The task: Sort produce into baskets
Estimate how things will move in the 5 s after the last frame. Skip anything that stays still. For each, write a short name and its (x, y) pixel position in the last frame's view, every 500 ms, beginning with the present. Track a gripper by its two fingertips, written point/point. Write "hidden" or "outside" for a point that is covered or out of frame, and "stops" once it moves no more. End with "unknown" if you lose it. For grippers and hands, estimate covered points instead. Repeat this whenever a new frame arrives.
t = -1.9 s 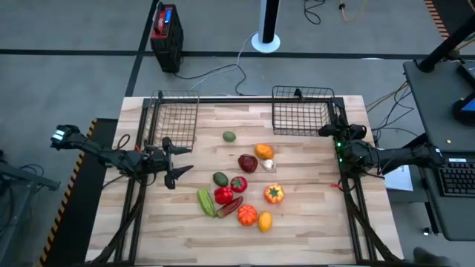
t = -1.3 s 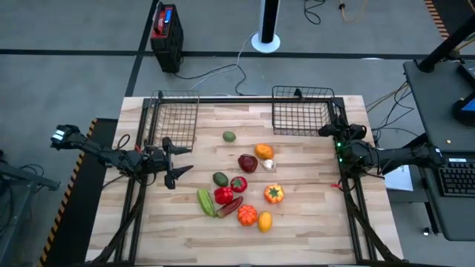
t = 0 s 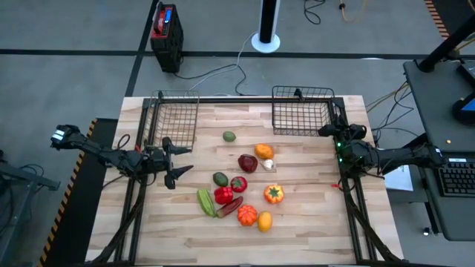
robot's left gripper: (192, 152)/(193, 166) (189, 149)/(191, 163) (181, 139)/(182, 153) (182, 135)/(184, 146) (198, 147)/(202, 161) (205, 151)/(210, 166) (213, 151)/(217, 166) (216, 152)/(220, 167) stops
robot's right gripper: (334, 115)/(337, 115) (334, 115)/(337, 115) (311, 118)/(313, 117) (283, 134)/(285, 131) (288, 146)/(291, 142) (300, 160)/(302, 157) (285, 164)/(286, 160) (270, 167)/(272, 158) (260, 172)/(263, 155) (263, 171)/(266, 155) (274, 173)/(279, 159)

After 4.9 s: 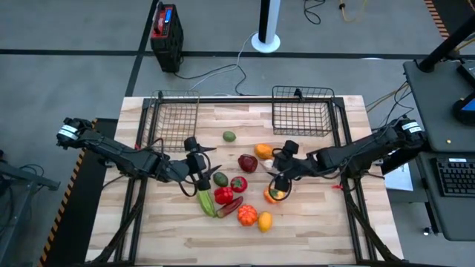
white garlic bulb: (268, 164) (268, 164) hidden hidden hidden hidden hidden hidden hidden hidden (264, 135)
robot's right gripper: (269, 172)/(274, 157) (273, 172)/(280, 160) (269, 170)/(279, 161) (272, 172)/(284, 164) (265, 168)/(276, 160) (263, 170)/(273, 162) (266, 169)/(272, 164) (272, 169)/(277, 165) (270, 172)/(274, 166) (258, 173)/(260, 166) (257, 148)/(260, 142)

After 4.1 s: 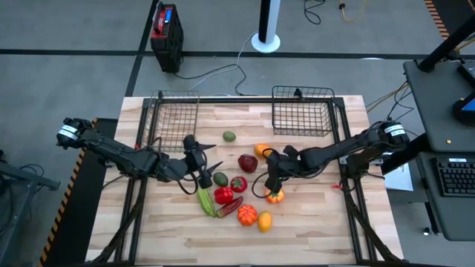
robot's left gripper: (217, 146)/(223, 161) (220, 155)/(224, 170) (221, 151)/(225, 167) (221, 145)/(226, 160) (220, 143)/(224, 158) (221, 143)/(224, 158) (220, 143)/(225, 158) (225, 142)/(228, 157) (235, 133)/(234, 147) (233, 130)/(232, 143) (230, 130)/(229, 142)
robot's right gripper: (268, 172)/(271, 166) (256, 174)/(258, 167) (263, 134)/(267, 128) (291, 112)/(297, 108) (291, 117)/(297, 114) (286, 116)/(292, 112) (285, 117)/(294, 111) (285, 112)/(294, 106) (281, 123)/(289, 114) stops

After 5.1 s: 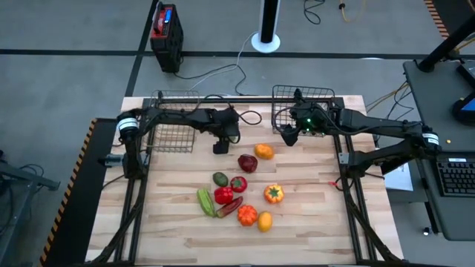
robot's left gripper: (229, 131)/(228, 143) (229, 133)/(229, 141) (232, 131)/(232, 139) (186, 100)/(191, 107) (172, 101)/(179, 105) (173, 115)/(179, 118) (171, 120)/(177, 123) (169, 120)/(178, 124) (171, 116)/(180, 121) (190, 124)/(197, 132) (202, 149)/(207, 160)
robot's right gripper: (281, 126)/(289, 117) (281, 126)/(289, 117) (281, 126)/(289, 117) (281, 125)/(289, 116) (282, 127)/(289, 119) (281, 127)/(289, 119) (282, 127)/(289, 119) (281, 127)/(289, 119) (281, 127)/(288, 119) (276, 148)/(281, 139) (277, 173)/(280, 163)

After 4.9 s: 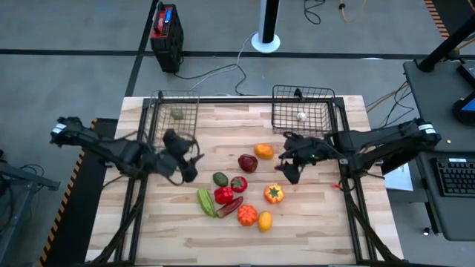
yellow-orange tomato with green stem: (274, 194) (274, 193) (273, 193) (270, 193) (265, 193) (262, 193) (260, 192) (262, 189) (264, 187) (266, 185) (268, 183)
robot's left gripper: (198, 144)/(205, 154) (219, 169)/(221, 181) (225, 169)/(228, 182) stops
robot's right gripper: (275, 168)/(279, 159) (286, 188)/(286, 176) (278, 199)/(279, 181) (274, 204)/(274, 186) (270, 204)/(270, 186) (267, 203)/(267, 185) (263, 203)/(264, 186) (264, 201)/(264, 187) (268, 196)/(269, 182) (270, 191)/(271, 177) (274, 190)/(275, 176)

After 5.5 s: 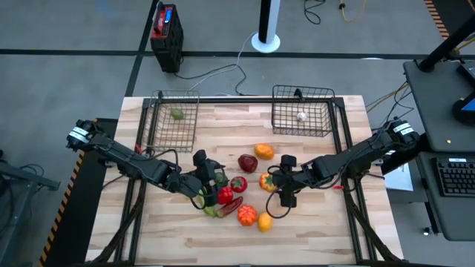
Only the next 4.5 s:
yellow-orange tomato with green stem: (269, 182) (269, 182) (269, 182) (268, 181) (261, 176) (261, 164) (256, 164) (252, 164) stops
robot's left gripper: (225, 167)/(229, 179) (226, 168)/(230, 180) (227, 169)/(231, 181) (227, 168)/(231, 180) (226, 164)/(230, 179) (215, 154)/(217, 170) (215, 159)/(216, 176) (226, 161)/(227, 177) (237, 157)/(239, 173) (236, 153)/(240, 171)
robot's right gripper: (274, 191)/(275, 176) (275, 191)/(275, 176) (274, 191)/(275, 176) (273, 189)/(273, 174) (265, 189)/(266, 173) (268, 167)/(272, 151) (258, 172)/(262, 157) (251, 173)/(255, 157) stops

